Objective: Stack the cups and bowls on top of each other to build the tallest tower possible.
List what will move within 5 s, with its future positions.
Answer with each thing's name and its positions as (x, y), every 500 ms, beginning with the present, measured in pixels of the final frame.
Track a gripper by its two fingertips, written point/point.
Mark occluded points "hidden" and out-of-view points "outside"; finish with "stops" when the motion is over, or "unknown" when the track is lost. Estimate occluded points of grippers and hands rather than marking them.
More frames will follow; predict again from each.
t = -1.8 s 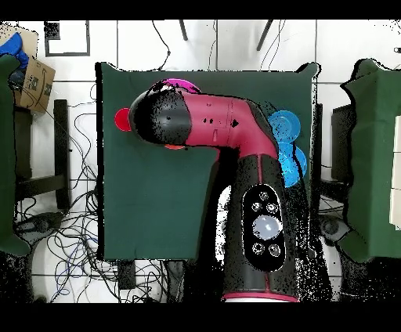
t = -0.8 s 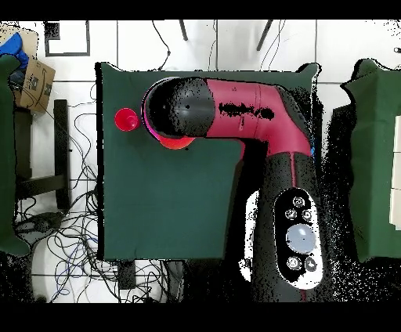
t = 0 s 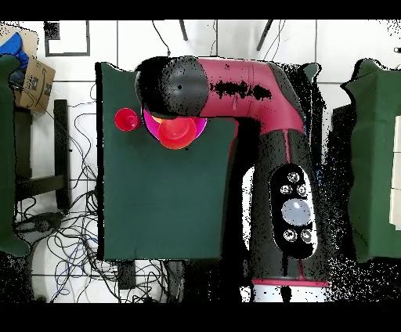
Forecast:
gripper: (182, 73)/(197, 81) (181, 64)/(196, 73) (182, 62)/(196, 70) (182, 63)/(196, 71) (176, 65)/(190, 73) (162, 62)/(176, 69) (161, 62)/(175, 69) (167, 59)/(181, 67) (169, 59)/(184, 67) (170, 61)/(184, 69) (169, 68)/(183, 75)

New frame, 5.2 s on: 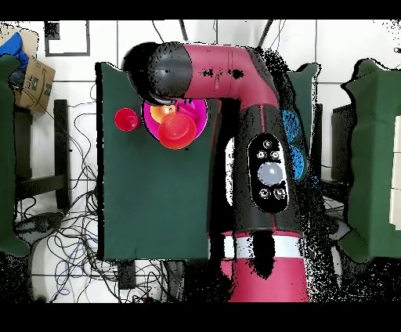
gripper: (169, 70)/(183, 78) (169, 76)/(183, 84) (172, 83)/(185, 90) (174, 89)/(186, 96) (174, 89)/(187, 96) (170, 85)/(185, 92) (165, 82)/(180, 89) (164, 87)/(179, 94) (164, 102)/(177, 108) (170, 103)/(184, 110) (174, 98)/(187, 105)

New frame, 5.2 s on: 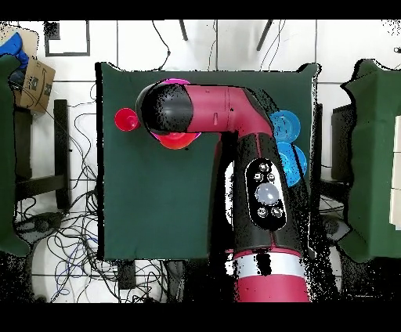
gripper: (174, 96)/(187, 103) (172, 95)/(185, 102) (170, 91)/(183, 98) (169, 86)/(182, 94) (169, 92)/(181, 99) (166, 96)/(178, 103) (161, 97)/(174, 104) (156, 96)/(169, 103) (157, 98)/(170, 105) (158, 99)/(171, 106) (159, 103)/(172, 110)

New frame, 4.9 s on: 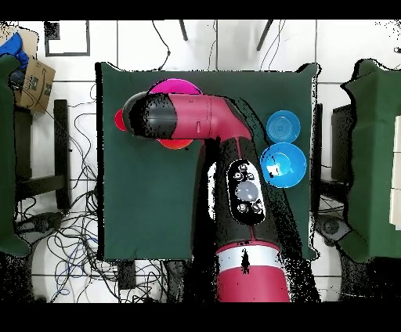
small red bowl: (177, 130) (177, 130) (177, 130) hidden (182, 127) (182, 129) (177, 131) (174, 133) hidden (167, 118) (167, 112)
orange cup: hidden hidden (162, 110) (162, 114) (161, 118) (161, 117) (160, 117) (160, 117) (160, 117) hidden (160, 117)
gripper: (159, 102)/(172, 109) (166, 108)/(178, 115) (170, 113)/(182, 119) (170, 115)/(182, 121) (171, 118)/(178, 122) (170, 121)/(170, 121) (167, 122)/(167, 122) (162, 127)/(162, 127) (162, 116)/(162, 116) (159, 104)/(159, 104) (161, 98)/(161, 98)

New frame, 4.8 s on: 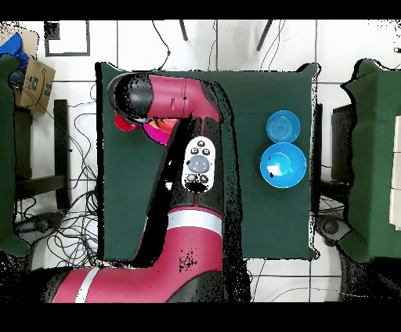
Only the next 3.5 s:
small red bowl: (166, 112) (167, 112) (165, 113) (163, 115) (162, 119) (163, 121) (164, 121) hidden
gripper: (161, 100)/(161, 100) (160, 97)/(160, 97) (159, 96)/(159, 96) (153, 97)/(153, 97) (143, 93)/(154, 100) (147, 92)/(159, 100) (146, 91)/(158, 99) (141, 88)/(154, 97)

